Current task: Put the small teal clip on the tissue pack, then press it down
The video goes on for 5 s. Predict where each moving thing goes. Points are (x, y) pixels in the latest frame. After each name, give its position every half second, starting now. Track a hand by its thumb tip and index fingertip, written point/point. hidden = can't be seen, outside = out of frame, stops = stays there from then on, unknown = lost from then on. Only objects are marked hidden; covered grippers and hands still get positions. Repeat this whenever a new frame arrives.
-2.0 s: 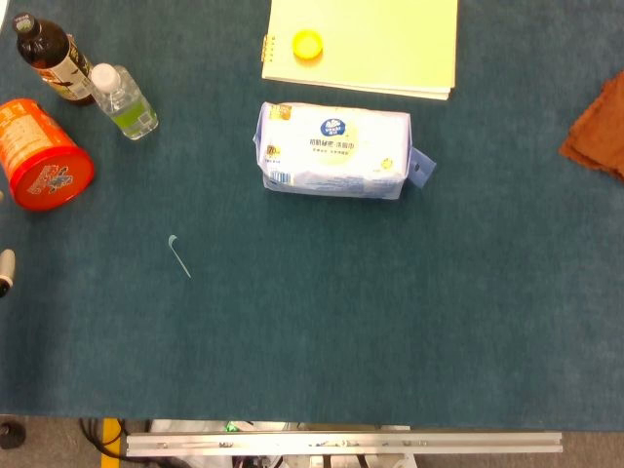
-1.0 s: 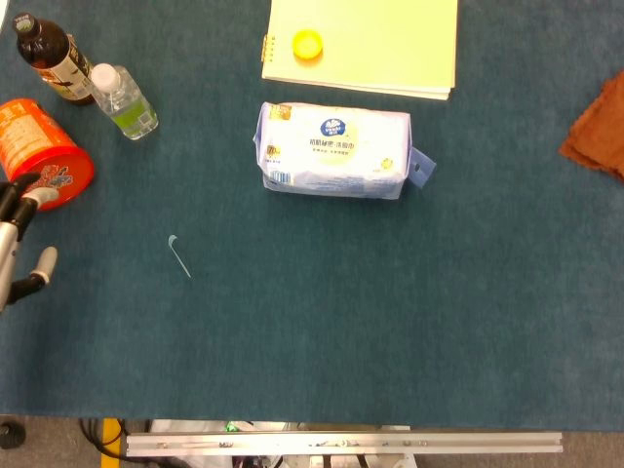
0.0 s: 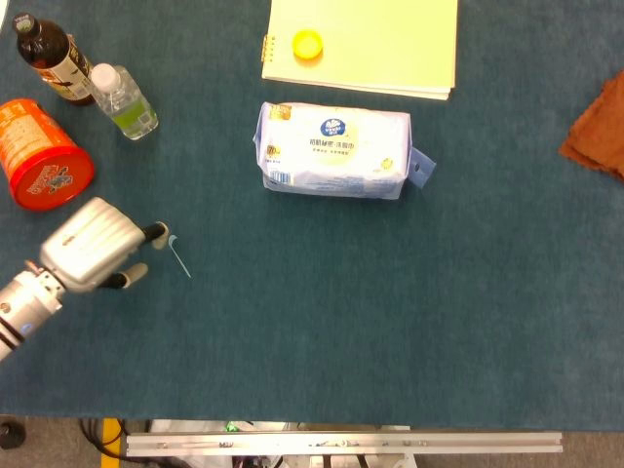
small teal clip: (178, 255) (178, 255) (178, 255) (178, 255) (178, 255) (178, 256) (179, 258) (180, 260) (180, 260) (180, 261) (172, 245)
left robot hand: (144, 267)/(159, 245) (167, 272)/(181, 255) (173, 270)/(187, 254) (171, 269)/(185, 254) (173, 270)/(184, 256) (175, 269)/(181, 259) (179, 270)/(181, 261) (181, 271)/(182, 264) (184, 272)/(183, 265) (187, 270)/(186, 264) (178, 252)/(176, 247)

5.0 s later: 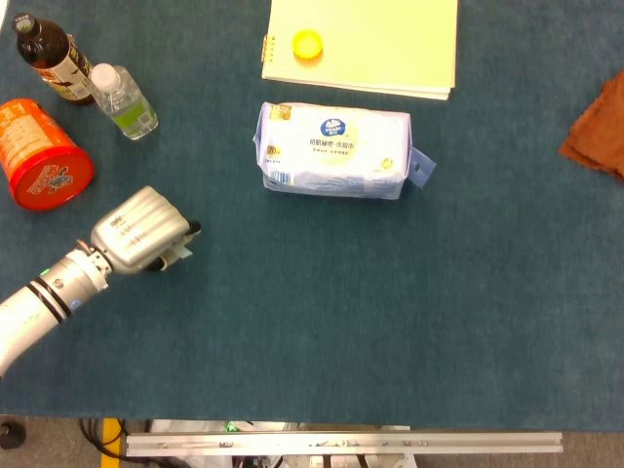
small teal clip: (172, 245) (202, 203) (248, 175) (283, 166) (306, 166) (308, 163) (303, 160) (303, 160) (312, 158) (327, 152) (327, 152)
left robot hand: (178, 252)/(176, 247) (210, 210)/(206, 203) (257, 183)/(253, 175) (292, 173)/(290, 165) (319, 171)/(317, 161) (324, 167)/(321, 158) (318, 166)/(316, 156) (318, 166)/(316, 156) (321, 166)/(329, 143) (317, 163)/(344, 111) (277, 156)/(304, 99)

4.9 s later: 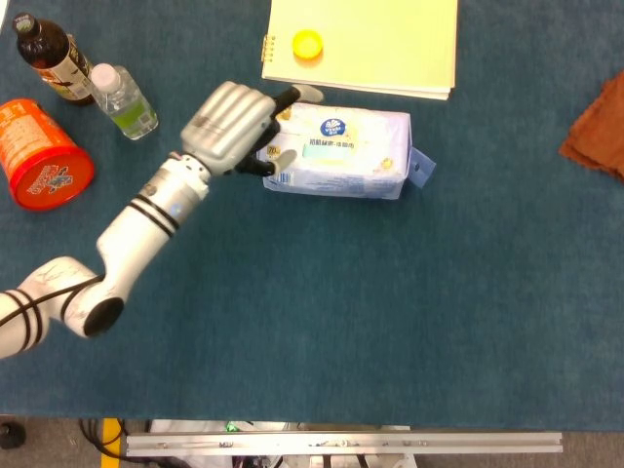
small teal clip: (327, 152) (327, 152) (327, 152) (327, 152) (327, 152) (327, 152) (326, 153) (311, 148) stops
left robot hand: (293, 153)/(321, 97) (212, 170)/(235, 109) (182, 196)/(203, 135) (164, 212)/(184, 152) (155, 211)/(173, 149) (151, 211)/(166, 148) (149, 211)/(163, 147) (144, 211)/(157, 146) (142, 211)/(154, 145) (139, 212)/(151, 146) (136, 213)/(148, 147)
right robot hand: outside (622, 187)/(594, 117) (522, 174)/(477, 120) (437, 163)/(383, 124) (384, 164)/(336, 130) (362, 169)/(321, 138) (348, 177)/(311, 146) (336, 182)/(297, 153) (334, 185)/(294, 156) stops

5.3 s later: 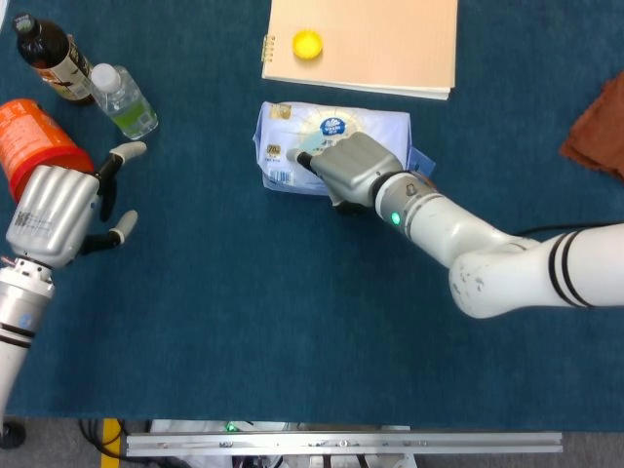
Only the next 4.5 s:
left robot hand: (134, 213)/(145, 147) (134, 213)/(145, 147) (134, 213)/(145, 147) (134, 213)/(144, 147) (132, 213)/(143, 147) (127, 212)/(136, 145) (126, 212)/(135, 146) (127, 213)/(137, 146) (100, 209)/(104, 141) (67, 207)/(66, 137)
right robot hand: (330, 185)/(290, 155) (331, 189)/(291, 160) (334, 183)/(294, 152) (339, 183)/(299, 151) (335, 182)/(295, 152) (330, 181)/(290, 150) (335, 179)/(295, 150) (342, 178)/(301, 149) (463, 169)/(429, 117) (610, 163)/(587, 85)

